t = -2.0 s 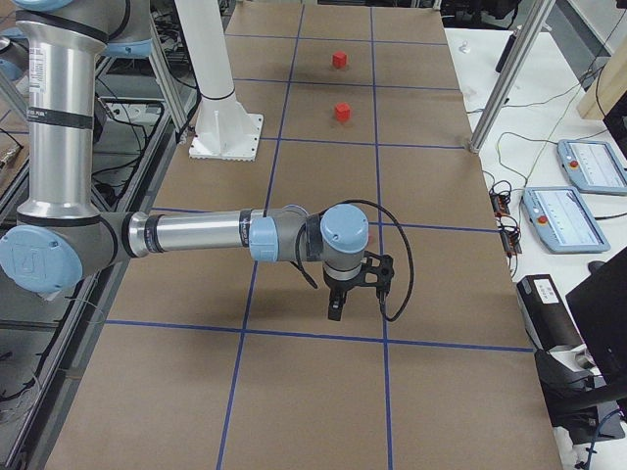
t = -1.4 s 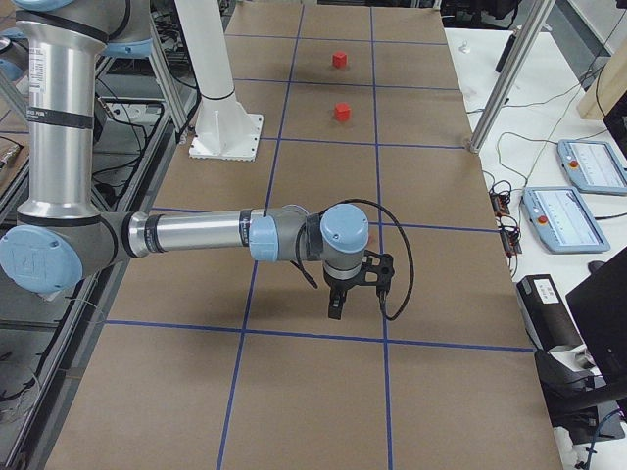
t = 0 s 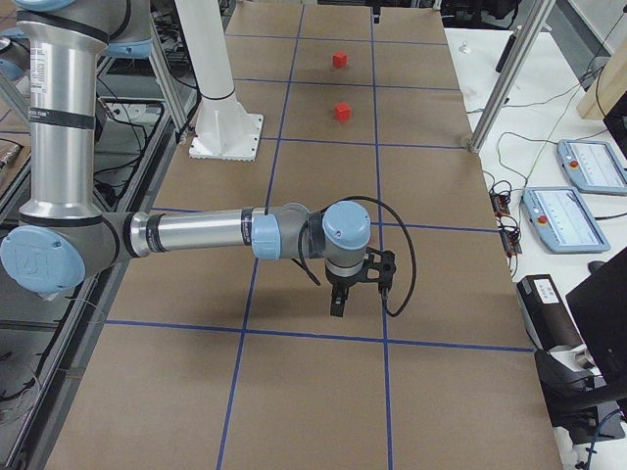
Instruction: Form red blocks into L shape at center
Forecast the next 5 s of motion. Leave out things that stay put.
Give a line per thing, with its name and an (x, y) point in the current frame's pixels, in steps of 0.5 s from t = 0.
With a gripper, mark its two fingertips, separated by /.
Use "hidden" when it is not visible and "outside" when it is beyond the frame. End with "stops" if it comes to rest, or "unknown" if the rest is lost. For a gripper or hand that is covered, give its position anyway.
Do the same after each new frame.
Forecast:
red block: (342, 112) (342, 112) (342, 112) (342, 112) (342, 112) (342, 112) (342, 112) (345, 112) (349, 114) (356, 125) (363, 136)
robot's left gripper: (377, 17)/(375, 25) (355, 47)/(359, 57) (333, 78)/(339, 90) (334, 94)/(340, 105) (336, 99)/(342, 111) (337, 102)/(343, 114) (338, 103)/(344, 116) (340, 108)/(344, 116) (347, 110)/(350, 117) (358, 123)/(359, 131) (364, 131)/(364, 140)

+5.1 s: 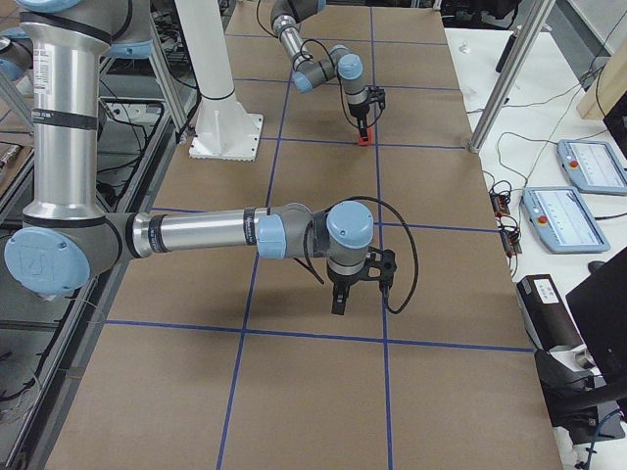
red block: hidden hidden hidden hidden hidden (359, 237) (359, 237) (359, 237) (359, 237) (359, 237) (364, 208)
robot's left gripper: (364, 132)/(365, 140) (365, 132)/(365, 141) (368, 124)/(368, 138) (381, 96)/(384, 109) (387, 54)/(388, 65) (389, 33)/(388, 43) stops
robot's right gripper: (344, 273)/(339, 306) (344, 273)/(339, 306) (349, 267)/(345, 300) (360, 244)/(361, 276) (354, 220)/(365, 246) (352, 217)/(366, 238) (353, 218)/(367, 238) (351, 222)/(365, 242) (347, 227)/(360, 247) (349, 231)/(357, 244) (356, 212)/(364, 224)

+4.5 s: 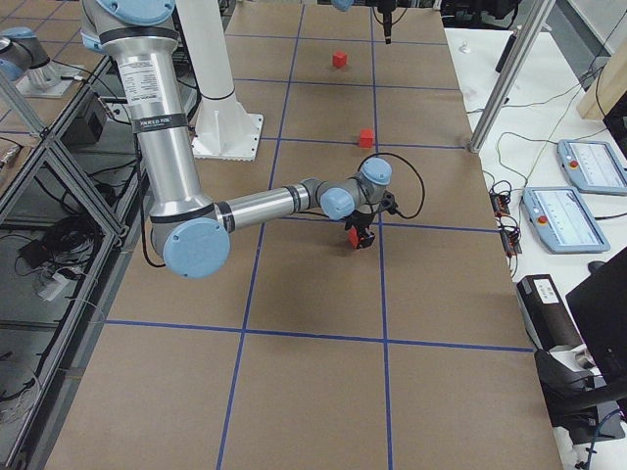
red block: (359, 237) (364, 208) (368, 180) (354, 160) (339, 140) (335, 132) (341, 135) (345, 136) (347, 137) stops
robot's left gripper: (388, 33)/(387, 44) (388, 31)/(388, 41) (388, 22)/(386, 34) (388, 16)/(386, 27) stops
robot's right gripper: (349, 231)/(357, 244) (356, 212)/(364, 224) (360, 174)/(364, 186) (343, 140)/(344, 152) (326, 127)/(328, 137) (331, 129)/(332, 137) (337, 131)/(338, 140) (341, 133)/(341, 142) stops

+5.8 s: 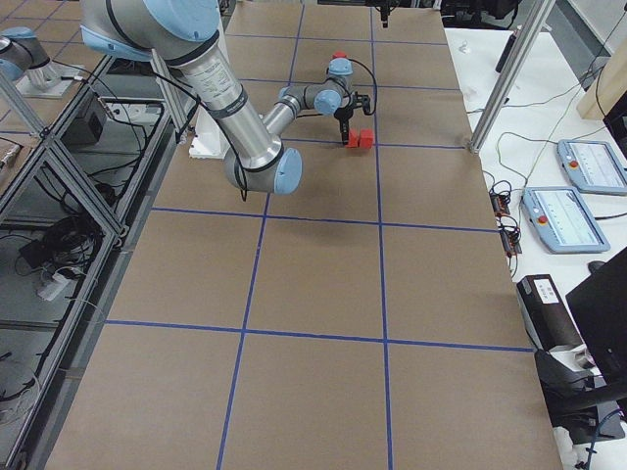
robot's left gripper: (387, 16)/(384, 27) (387, 16)/(384, 27) (387, 16)/(384, 27) (387, 16)/(384, 27) (386, 15)/(384, 27) (380, 17)/(379, 28) (364, 27)/(363, 36) (354, 40)/(350, 50) (351, 42)/(343, 51) (347, 48)/(338, 56) (345, 49)/(337, 58)
robot's right gripper: (344, 135)/(345, 144) (345, 135)/(346, 144) (345, 135)/(346, 144) (346, 132)/(348, 145) (350, 127)/(351, 142) (360, 115)/(360, 131) (369, 121)/(369, 139) (373, 137)/(376, 157) (374, 142)/(377, 161) stops

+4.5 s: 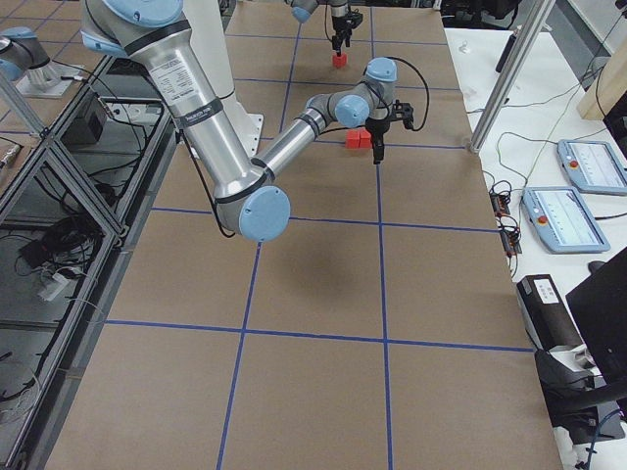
red block: (339, 60) (339, 60) (339, 60) (339, 60) (339, 60) (344, 61) (355, 62) (364, 68) (368, 86) (371, 103) (370, 110)
robot's left gripper: (347, 48)/(338, 56) (345, 49)/(337, 58) (344, 50)/(336, 59) (344, 54)/(336, 63) (344, 55)/(336, 63) (343, 58)/(338, 63) (358, 58)/(355, 64) (364, 65)/(370, 69) (364, 89)/(374, 91) (366, 105)/(378, 106) (359, 113)/(371, 114)
robot's right gripper: (373, 144)/(376, 163) (373, 146)/(376, 165) (372, 146)/(376, 165) (372, 147)/(375, 167) (372, 147)/(375, 166) (372, 147)/(375, 166) (375, 147)/(379, 167) (377, 157)/(381, 177) (374, 182)/(381, 203) (373, 192)/(382, 213) (372, 193)/(381, 213)

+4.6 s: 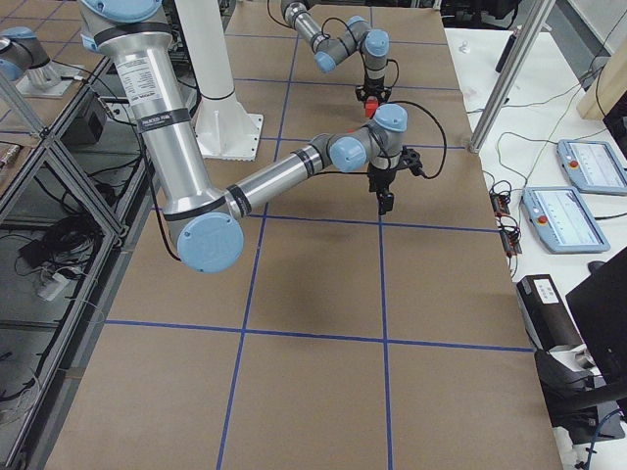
red block: (371, 108) (370, 111) (368, 114) (367, 118) (366, 122) hidden hidden hidden hidden hidden hidden
robot's left gripper: (364, 107)/(376, 109) (359, 114)/(371, 115) (360, 116)/(372, 117) (361, 121)/(373, 123) (360, 124)/(372, 125) (358, 126)/(370, 128) (358, 127)/(370, 128) (357, 126)/(371, 128) (354, 126)/(371, 128) (356, 118)/(376, 121) (357, 93)/(376, 100)

